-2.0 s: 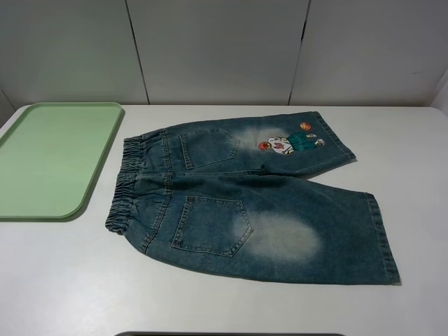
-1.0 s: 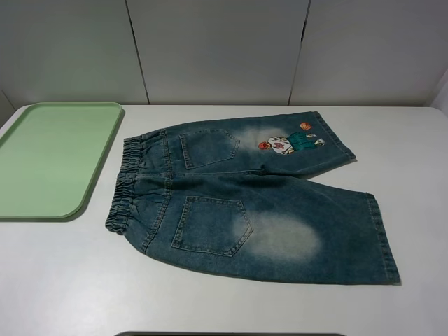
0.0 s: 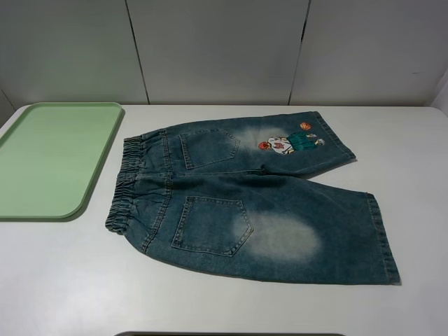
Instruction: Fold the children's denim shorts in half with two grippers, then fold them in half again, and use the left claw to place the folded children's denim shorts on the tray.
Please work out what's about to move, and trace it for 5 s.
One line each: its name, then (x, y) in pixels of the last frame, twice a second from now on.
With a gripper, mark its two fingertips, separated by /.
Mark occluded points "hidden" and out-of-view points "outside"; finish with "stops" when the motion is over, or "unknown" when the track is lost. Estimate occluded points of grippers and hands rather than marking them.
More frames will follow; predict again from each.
left gripper: outside (57, 233)/(43, 168) (97, 267)/(107, 194) (125, 257)/(127, 201) (127, 238)/(130, 192) (128, 247)/(131, 201) (128, 253)/(132, 206) (127, 254)/(132, 208) (130, 256)/(135, 212) stops
right gripper: outside (351, 190)/(389, 140) (327, 222)/(341, 174) (356, 248)/(355, 198) (363, 272)/(357, 220) (363, 278)/(356, 227) (363, 292)/(355, 240) (363, 304)/(354, 252) (368, 303)/(358, 253) (370, 304)/(359, 254) (371, 304)/(360, 257)

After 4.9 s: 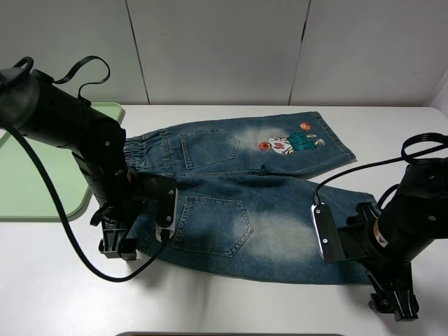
blue denim shorts: (249, 202) (249, 203) (250, 203) (250, 203) (248, 198) (244, 187) (242, 175) (244, 165) (246, 158) (244, 153) (239, 149)
left gripper: (131, 257)/(137, 213) (132, 250)/(137, 219) (136, 234)/(138, 224) (137, 230)/(139, 225) (137, 230)/(139, 225) (133, 228)/(135, 223) (129, 222)/(130, 217) (126, 208)/(128, 203) (122, 195)/(124, 190) (120, 183)/(122, 178) (120, 162)/(122, 157)
right gripper: (371, 305)/(359, 255) (371, 300)/(362, 263) (367, 282)/(364, 270) (365, 277)/(364, 272) (365, 258)/(363, 253) (362, 217)/(361, 212) (361, 174)/(361, 170) (363, 144)/(363, 140) (358, 125)/(358, 120) (346, 120)/(346, 115) (340, 121)/(340, 116)

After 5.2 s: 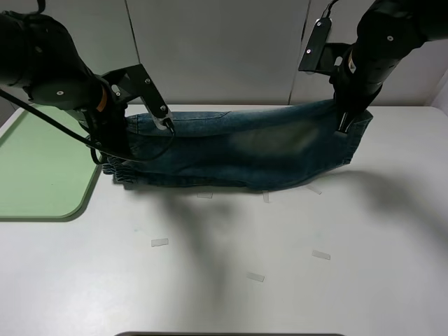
blue denim shorts: (237, 147) (228, 150) (228, 149) (227, 148) (227, 148) (225, 149) stops
left gripper: (120, 154)/(122, 150) (117, 150)/(119, 146) (120, 148)/(122, 144) (123, 146)/(125, 142) (126, 144)/(128, 139) (127, 146)/(130, 137) (128, 148)/(132, 134) outside outside outside outside
right gripper: (339, 122)/(339, 117) (328, 134)/(328, 129) (328, 131)/(328, 126) (327, 128)/(327, 123) (327, 125)/(327, 120) (325, 129)/(319, 120) (322, 133)/(311, 119) (321, 135)/(307, 118) (320, 135)/(306, 118) stops

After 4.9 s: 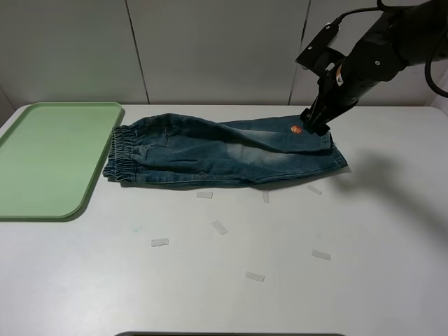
right gripper: (317, 135)/(302, 118) (316, 135)/(302, 118) (312, 144)/(299, 130) (306, 164)/(299, 148) (311, 168)/(306, 153) (318, 164)/(313, 152) (315, 154)/(311, 148) (318, 144)/(311, 135) (321, 135)/(311, 122) (322, 133)/(312, 117) (320, 134)/(317, 117)

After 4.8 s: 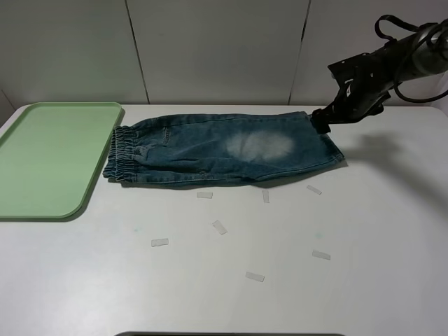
blue denim shorts: (221, 149) (221, 149) (221, 149) (221, 149) (222, 149) (224, 149) (227, 148) (244, 146) (281, 141) (309, 135) (315, 138)
right gripper: (321, 133)/(314, 116) (317, 135)/(325, 121) (312, 138)/(336, 125) (308, 140)/(344, 131) (306, 145)/(337, 137) (311, 144)/(328, 140) (315, 144)/(320, 143) (331, 129)/(336, 128) (367, 107)/(372, 106) (400, 95)/(405, 94) (391, 93)/(397, 92)

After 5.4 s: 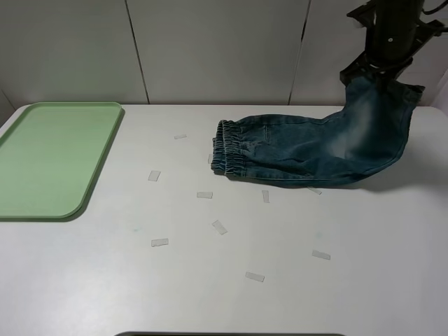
blue denim shorts: (319, 142) (304, 145) (289, 148) (284, 150) (281, 152) stops
right gripper: (379, 90)/(384, 90) (337, 99)/(343, 98) (296, 107)/(302, 106) (277, 116)/(300, 109) (259, 122)/(299, 111) (257, 124)/(304, 109) (264, 110)/(313, 91) (311, 129)/(370, 103) (369, 154)/(425, 133) (417, 186)/(447, 176) (435, 209)/(447, 203)

